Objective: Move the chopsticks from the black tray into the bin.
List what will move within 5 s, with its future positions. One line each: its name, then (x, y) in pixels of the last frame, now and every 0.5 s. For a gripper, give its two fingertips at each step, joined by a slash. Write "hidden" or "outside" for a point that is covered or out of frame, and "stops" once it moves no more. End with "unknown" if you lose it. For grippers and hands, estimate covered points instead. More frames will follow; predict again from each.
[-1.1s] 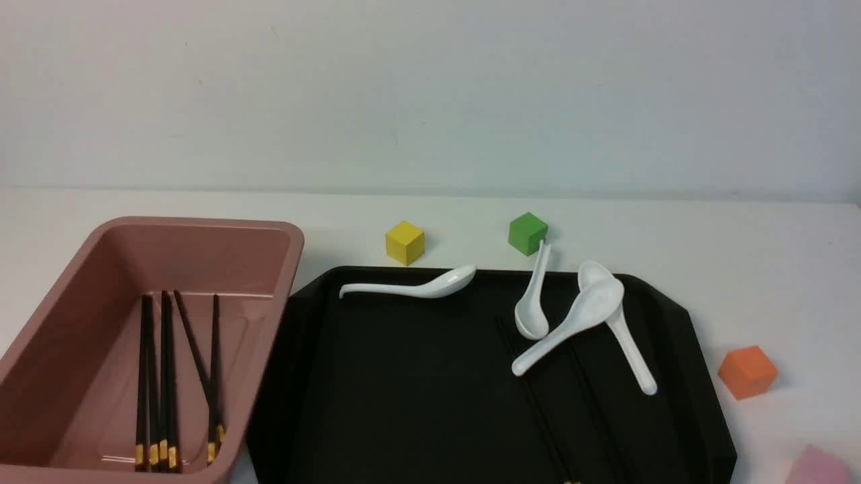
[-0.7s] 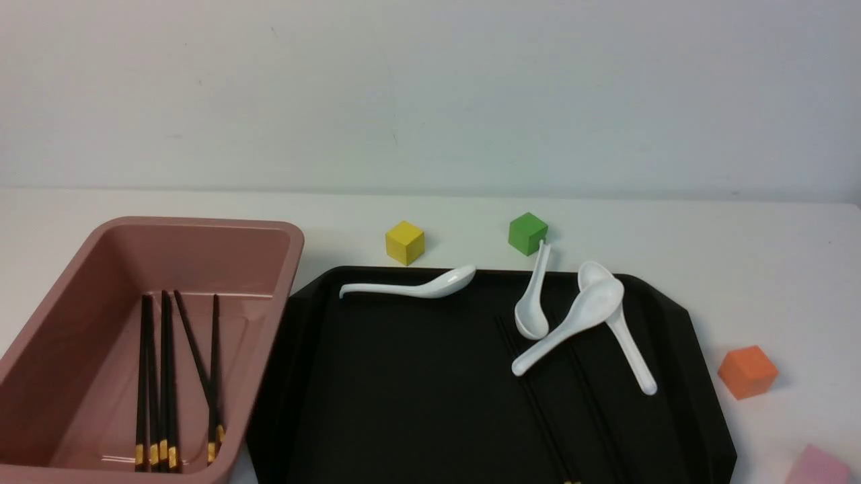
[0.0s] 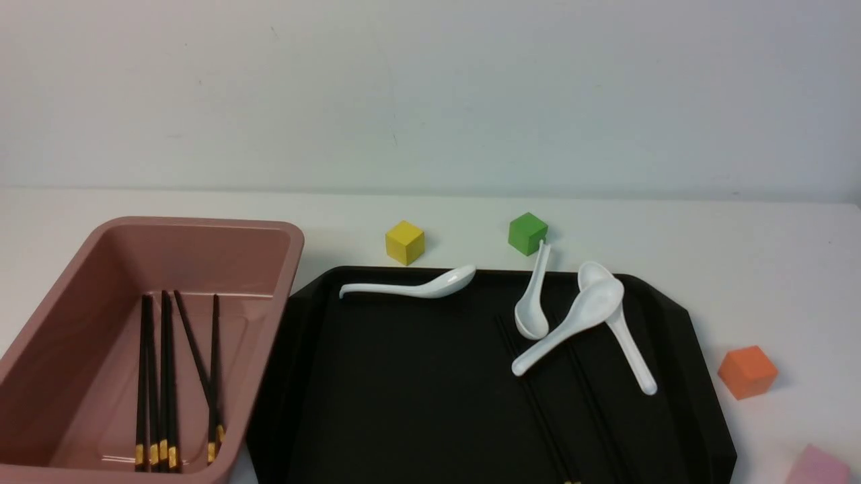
pair of black gold-banded chopsticks: (538, 407) (538, 407) (538, 407) (538, 407) (538, 407) (512, 407) (464, 405) (251, 249) (155, 359) (190, 378) (192, 378)
robot's right gripper: outside outside outside outside outside/(590, 478) (551, 475)/(580, 464) (530, 481)/(544, 475) (288, 304)/(305, 300) (135, 377)/(165, 371) (276, 255)/(278, 254) outside

